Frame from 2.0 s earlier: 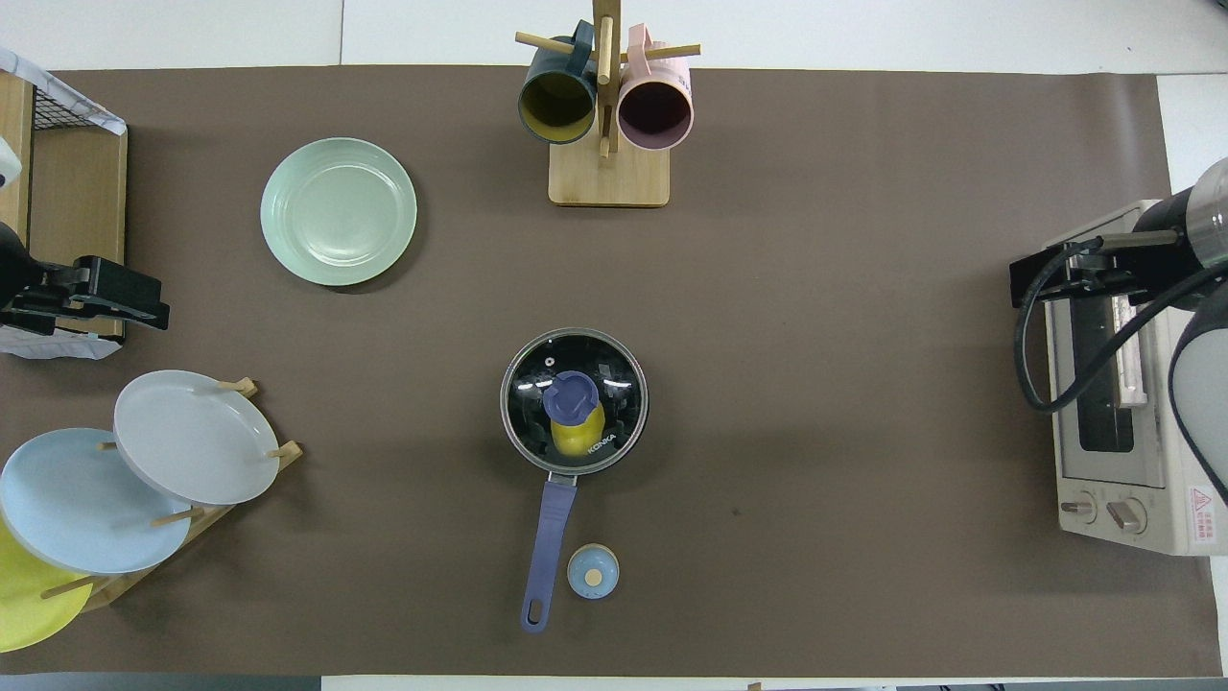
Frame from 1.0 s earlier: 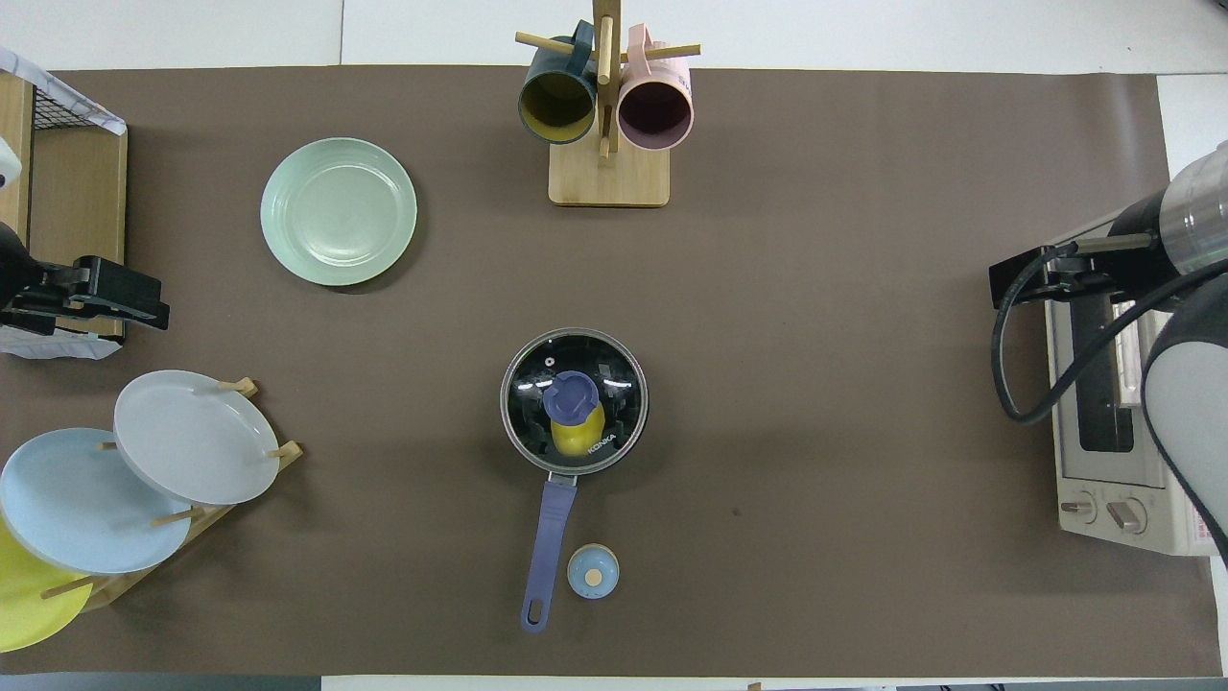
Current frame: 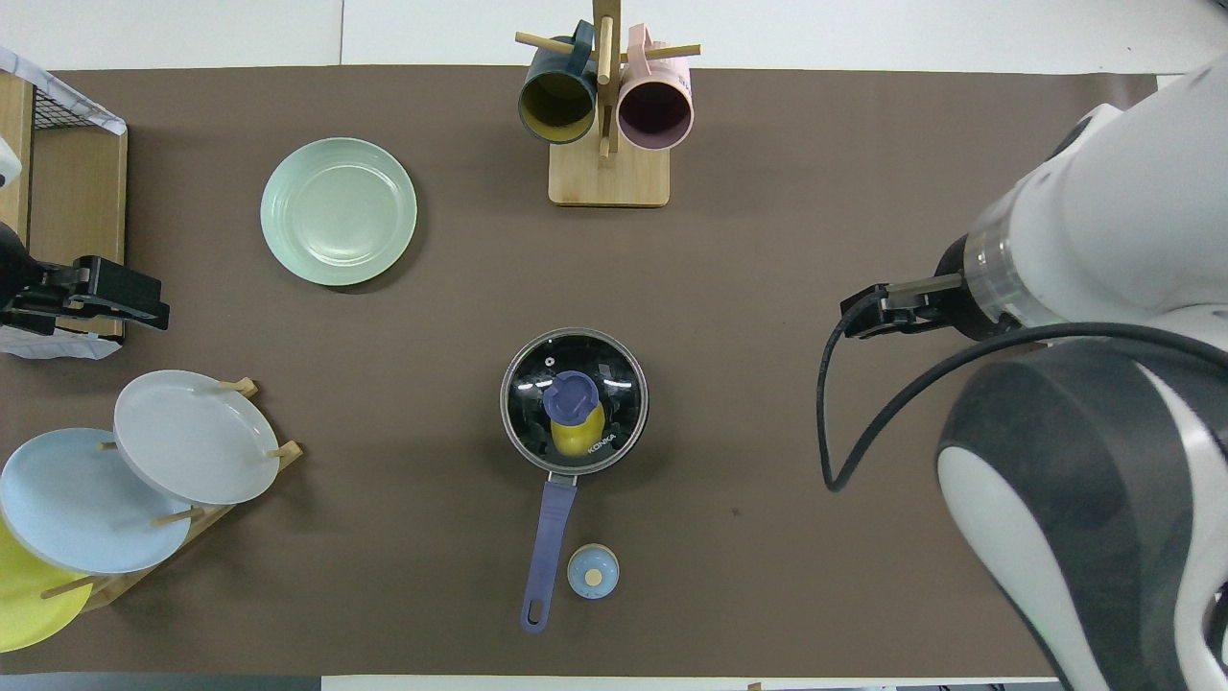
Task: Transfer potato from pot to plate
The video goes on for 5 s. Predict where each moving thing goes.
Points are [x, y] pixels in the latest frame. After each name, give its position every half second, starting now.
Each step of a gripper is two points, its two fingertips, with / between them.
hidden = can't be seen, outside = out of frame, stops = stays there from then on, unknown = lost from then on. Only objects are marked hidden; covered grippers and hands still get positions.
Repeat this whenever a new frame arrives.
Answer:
glass lid with blue knob: [574, 399] [574, 399] [574, 399] [574, 399] [574, 399] [574, 399] [574, 399] [585, 385] [614, 347] [782, 283] [856, 287]
robot's left gripper: [155, 316]/[47, 321] [155, 316]/[47, 321] [155, 316]/[47, 321] [155, 316]/[47, 321] [156, 316]/[48, 321] [159, 316]/[51, 321] [159, 316]/[51, 321] [159, 316]/[51, 321] [160, 316]/[52, 321] [330, 338]/[227, 339] [564, 383]/[483, 396]
robot's right gripper: [956, 314]/[851, 327] [737, 344]/[635, 351] [598, 366]/[507, 373] [597, 371]/[517, 381] [605, 384]/[528, 394] [612, 392]/[535, 402] [607, 394]/[541, 403] [600, 390]/[547, 397] [699, 307]/[643, 319] [833, 262]/[779, 276] [906, 280]/[856, 294]

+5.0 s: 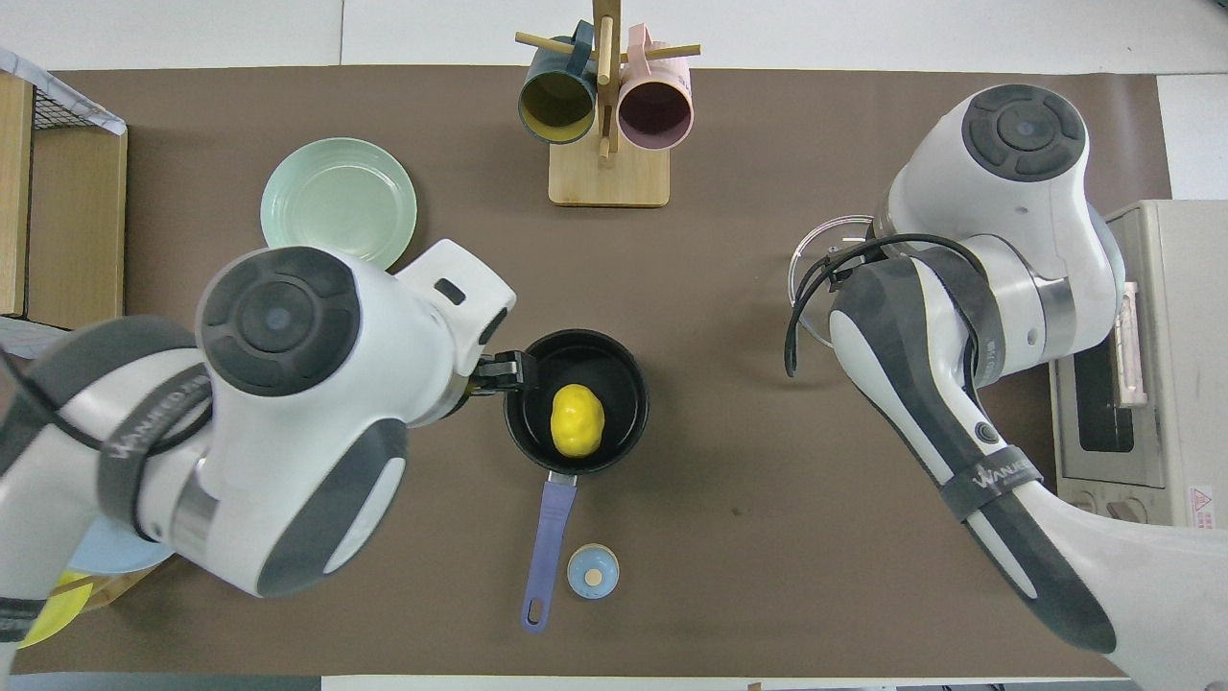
glass lid with blue knob: [862, 288] [873, 322] [876, 335] stops
yellow potato: [576, 418] [576, 418] [576, 418] [576, 418] [576, 418] hidden hidden [572, 409] [501, 335] [351, 252] [324, 216]
robot's left gripper: [572, 383]/[492, 396] [588, 379]/[515, 394] [604, 386]/[533, 401] [610, 391]/[540, 406] [610, 398]/[541, 412] [611, 409]/[551, 421] [601, 412]/[562, 419] [591, 400]/[549, 409] [525, 324]/[481, 338] [334, 228]/[293, 239] [337, 195]/[300, 204]
robot's right gripper: [907, 282]/[858, 296] [906, 321]/[860, 334] [913, 322]/[858, 338] [938, 295]/[865, 315] [986, 280]/[901, 301] [1071, 312]/[968, 326] [1120, 301]/[1015, 304] [1120, 304]/[1015, 306] [1122, 303]/[1017, 306] [1132, 304]/[1027, 305] [1151, 296]/[1044, 294]

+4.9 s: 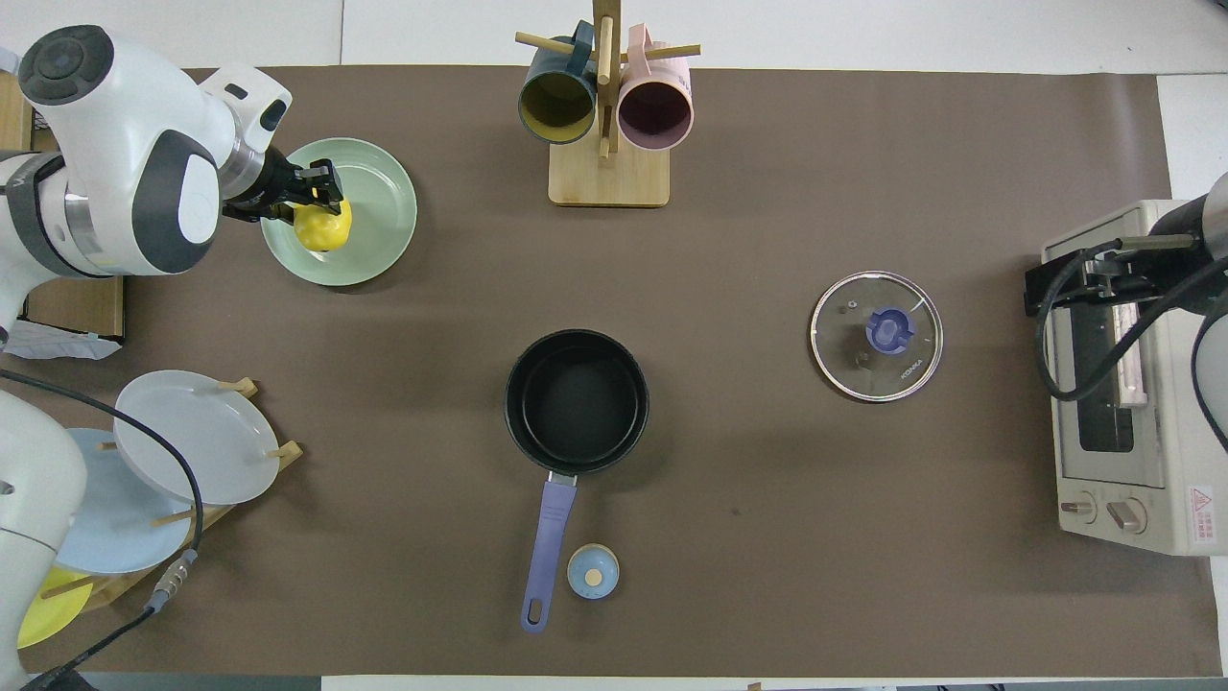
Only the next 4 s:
yellow potato: [322, 219] [332, 206] [346, 200] stops
robot's left gripper: [335, 200]/[297, 209] [339, 193]/[301, 201] [346, 193]/[281, 204] [217, 199]/[135, 211] [104, 252]/outside [117, 310]/[11, 314] [103, 295]/outside [126, 300]/[16, 302] [135, 296]/[26, 302]
robot's right gripper: [1139, 300]/[1033, 300] [1168, 296]/[1061, 292] stops

